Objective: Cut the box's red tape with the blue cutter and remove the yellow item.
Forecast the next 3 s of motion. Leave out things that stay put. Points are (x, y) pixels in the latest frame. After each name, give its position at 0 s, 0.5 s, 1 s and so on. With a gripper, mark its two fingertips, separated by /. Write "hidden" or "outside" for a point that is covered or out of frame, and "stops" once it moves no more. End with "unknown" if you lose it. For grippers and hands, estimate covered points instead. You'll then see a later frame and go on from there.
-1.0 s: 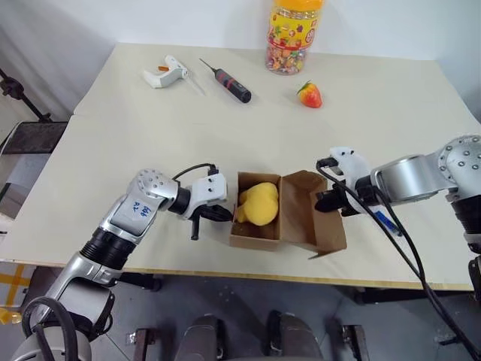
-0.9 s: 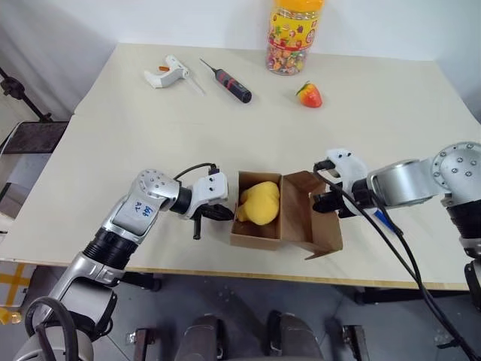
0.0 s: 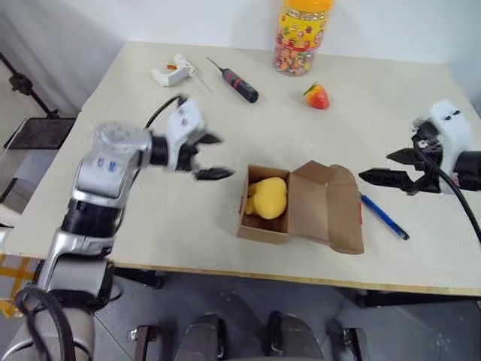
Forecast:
brown cardboard box: (299, 208) (299, 212) (298, 217) (292, 216) stops
yellow plush toy: (268, 198) (268, 199) (269, 199) (237, 146) (197, 131) (168, 158) (171, 161)
left gripper: (234, 173)/(223, 141) (258, 187)/(256, 162) (265, 200)/(265, 190) (233, 147)/(232, 140) (196, 133)/(190, 124) (166, 165)/(151, 149) (161, 177)/(139, 154)
right gripper: (358, 174)/(386, 156) (351, 196)/(375, 171) (350, 205)/(376, 178) (360, 206)/(380, 175) (363, 204)/(379, 171) (362, 201)/(375, 170) (365, 205)/(378, 175)

